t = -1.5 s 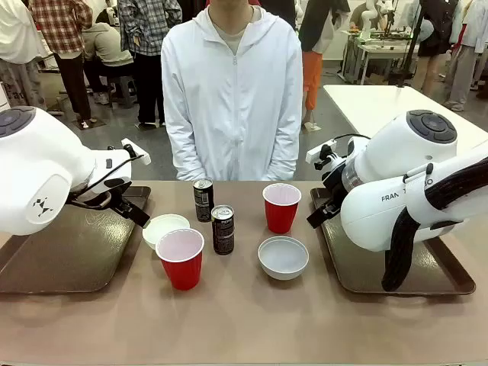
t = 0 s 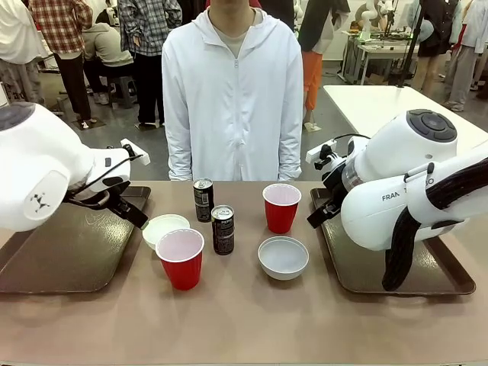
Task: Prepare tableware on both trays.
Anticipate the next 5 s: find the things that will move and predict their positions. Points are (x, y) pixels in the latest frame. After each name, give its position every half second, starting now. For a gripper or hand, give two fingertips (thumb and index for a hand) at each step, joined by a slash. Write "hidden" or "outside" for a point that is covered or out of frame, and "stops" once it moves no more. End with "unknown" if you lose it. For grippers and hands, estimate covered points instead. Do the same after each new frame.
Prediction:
hand on the left: outside outside outside outside outside outside outside outside (200, 164)/(193, 178) (218, 176)/(198, 193) (219, 180)/(206, 196)
robot's left gripper: (145, 226)/(121, 210) (103, 236)/(79, 218) (85, 245)/(61, 228) (88, 231)/(66, 226) (41, 192)/(36, 210) outside outside stops
robot's right gripper: (337, 207)/(311, 224) (359, 212)/(329, 227) (374, 229)/(339, 243) (376, 224)/(345, 227) (412, 204)/(404, 183) (463, 226)/(468, 196) (486, 236)/outside (484, 237)/outside (484, 237)/outside (484, 237)/outside (453, 233)/(442, 206)

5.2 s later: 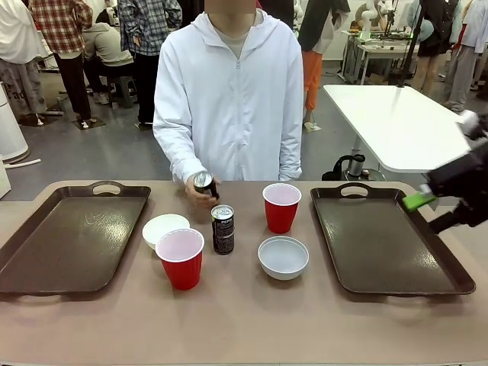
black Pepsi can: (207, 189) (212, 144) (218, 99) (127, 146) (73, 177) (64, 188) stops
light gray bowl: (283, 258) (283, 258) (283, 258) (283, 258) (283, 258) (283, 258) (285, 257) (286, 255) (290, 246) (310, 226) (355, 212)
hand on the left: (220, 181)/(209, 197) (223, 137)/(220, 150) (227, 93)/(230, 102) (140, 141)/(125, 146) (77, 177)/(62, 182) (72, 187)/(45, 183) (118, 184)/(104, 183) outside outside outside outside
robot's right gripper: (429, 228)/(403, 206) (378, 228)/(333, 229) (329, 229)/(289, 231) (329, 230)/(289, 232) (326, 231)/(290, 233) (312, 253)/(301, 253) (308, 252)/(307, 252) (307, 252)/(306, 252) (309, 251)/(308, 251) (330, 211)/(328, 212) (380, 208)/(379, 208)

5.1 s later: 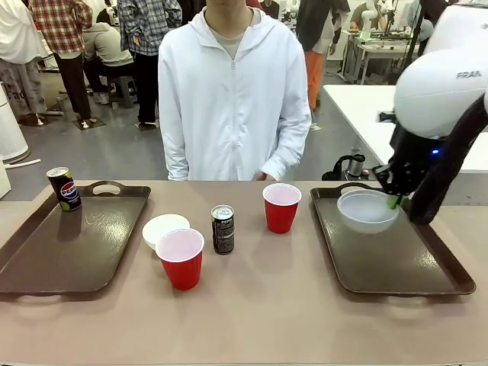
red plastic cup: (281, 208) (281, 208) (281, 209) (329, 209) (378, 208) stops
light gray bowl: (368, 211) (380, 208) (371, 233) (403, 253) (435, 272) (408, 253) (381, 233) (374, 242) (368, 249) stops
hand on the right: (255, 180)/(263, 185) (275, 176)/(292, 182) (273, 200)/(296, 216) (315, 202)/(340, 209) (356, 204)/(385, 203) outside outside outside outside outside outside
robot's right gripper: (391, 206)/(390, 206) (406, 205)/(404, 205) (394, 232)/(393, 232) (422, 248)/(420, 248) (467, 263)/(465, 263) (448, 249)/(446, 249) (408, 230)/(406, 230) (399, 247)/(383, 245) (406, 241)/(379, 238) (432, 232)/(390, 229) (438, 229)/(392, 226)

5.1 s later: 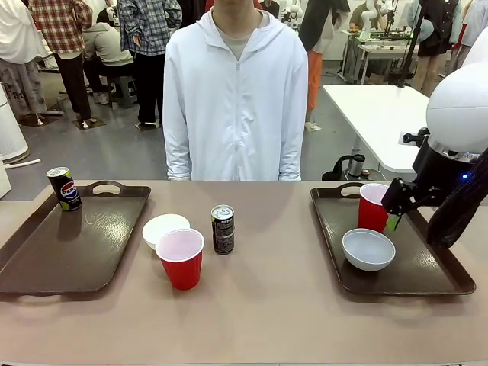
red plastic cup: (181, 258) (181, 258) (181, 258) (180, 252) (179, 221) (178, 191) (209, 88) (197, 100) (147, 149) (102, 190) (103, 190)
hand on the left: outside (187, 175)/(181, 183) (178, 167)/(169, 183) (184, 201)/(148, 233) (187, 182)/(149, 215) (189, 162)/(151, 196) (203, 61)/(214, 92) (191, 72)/(192, 104) (154, 128)/(130, 147) (131, 167)/(95, 173) (171, 135)/(169, 142)
robot's left gripper: outside outside outside (3, 168)/outside (67, 172)/(27, 171) (96, 173)/(59, 173) outside (1, 208)/outside (73, 212)/(44, 211) outside (60, 220)/(31, 217)
robot's right gripper: (438, 230)/(392, 227) (438, 230)/(392, 227) (457, 229)/(417, 215) outside/(481, 196) outside outside stops

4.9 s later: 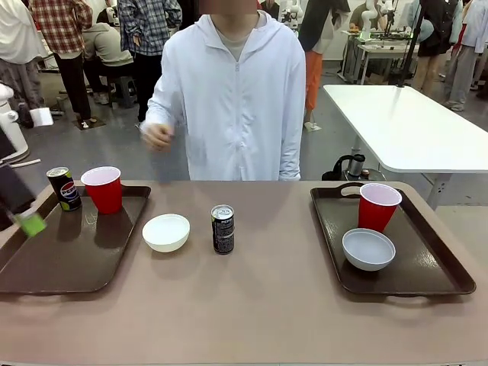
black Pepsi can: (223, 230) (223, 230) (223, 230) (223, 230) (223, 230) (223, 230) (223, 230) (223, 230) (223, 230) (230, 159) (235, 107)
white bowl: (166, 233) (166, 233) (166, 233) (166, 233) (166, 233) (166, 233) (164, 232) (141, 217) (111, 197) (67, 214) (65, 221)
hand on the right: outside outside outside outside outside outside (271, 177)/(277, 181) (247, 196)/(252, 206) (216, 220)/(220, 236) (224, 156)/(225, 167) (228, 101)/(228, 108)
robot's left gripper: (41, 231)/(13, 228) (129, 208)/(96, 200) (152, 207)/(121, 199) (153, 207)/(121, 200) (162, 215)/(133, 209) (159, 227)/(138, 221) (152, 228)/(145, 225) (144, 223)/(143, 223) (92, 191)/(91, 191) (40, 213)/(39, 213) (39, 216)/(38, 216)

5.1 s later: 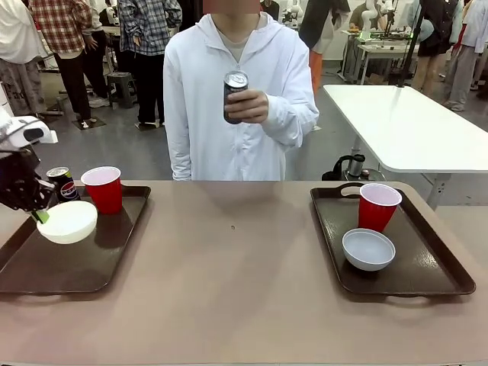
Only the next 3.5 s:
black Pepsi can: (236, 98) (308, 163) (335, 186) (346, 195) stops
white bowl: (67, 222) (80, 241) stops
hand on the right: (228, 91)/(228, 97) (298, 155)/(316, 156) (321, 180)/(344, 180) outside outside outside outside outside
robot's left gripper: (43, 219)/(42, 219) (66, 238)/(49, 238) (67, 237)/(48, 238) (71, 221)/(34, 223) (66, 215)/(27, 216) (66, 216)/(27, 216) (63, 206)/(28, 210) (13, 190)/(3, 213)

